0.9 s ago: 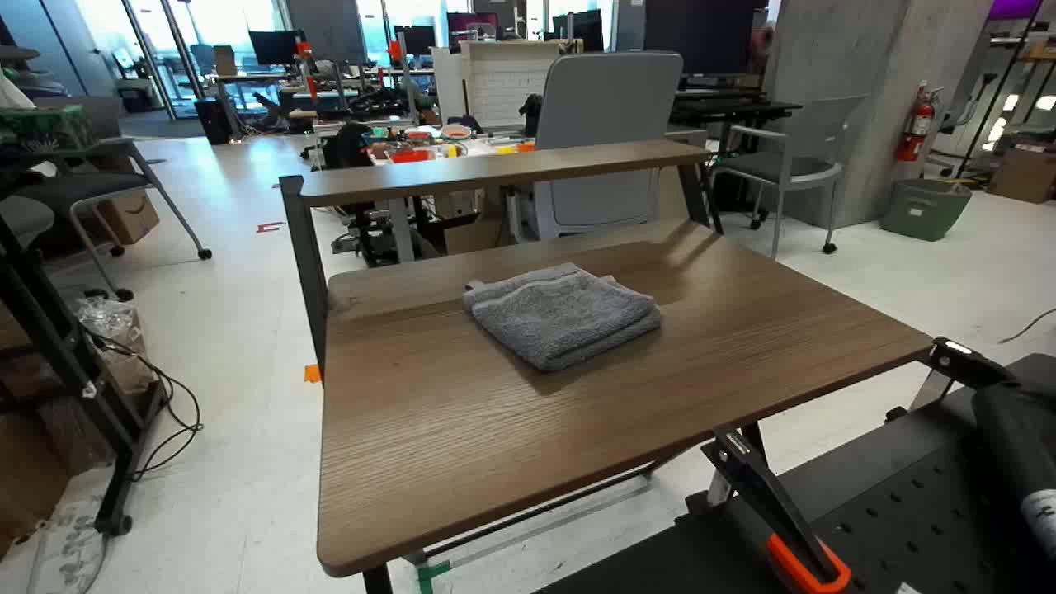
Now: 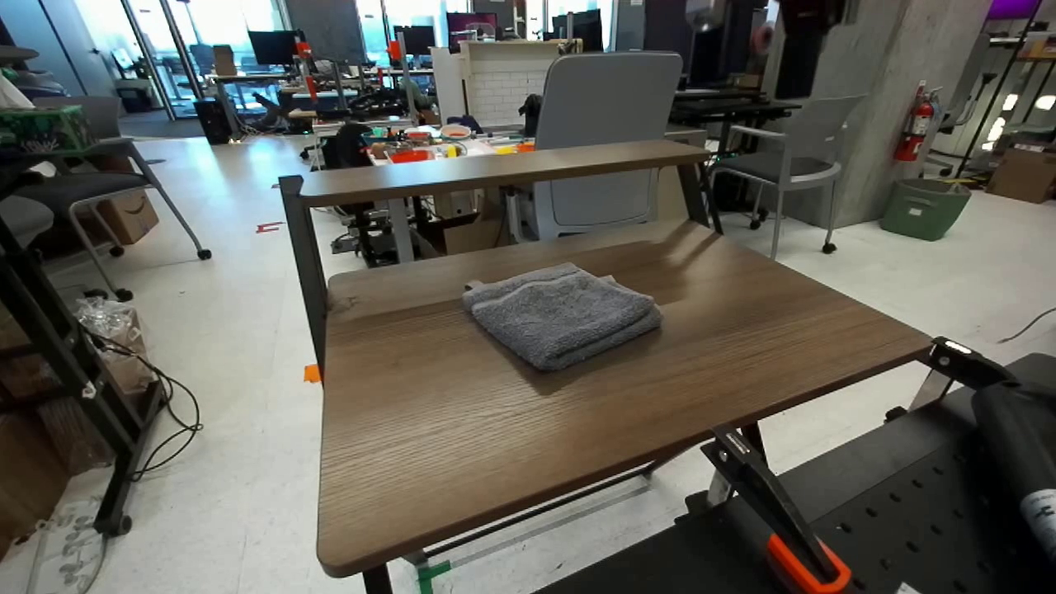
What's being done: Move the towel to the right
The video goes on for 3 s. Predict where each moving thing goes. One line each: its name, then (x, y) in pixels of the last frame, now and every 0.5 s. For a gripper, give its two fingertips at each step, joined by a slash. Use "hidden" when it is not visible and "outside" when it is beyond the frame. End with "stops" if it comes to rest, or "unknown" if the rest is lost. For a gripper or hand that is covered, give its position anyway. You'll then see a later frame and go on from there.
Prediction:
folded gray towel: (563, 315) (563, 315) (563, 315) (563, 315) (594, 310) (652, 302) (710, 293)
gripper: (789, 99)/(713, 87) (666, 193)/(596, 206) (600, 261)/(534, 281) (575, 297)/(514, 316) (590, 302)/(531, 321) (653, 294)/(596, 306) (724, 291)/(663, 291)

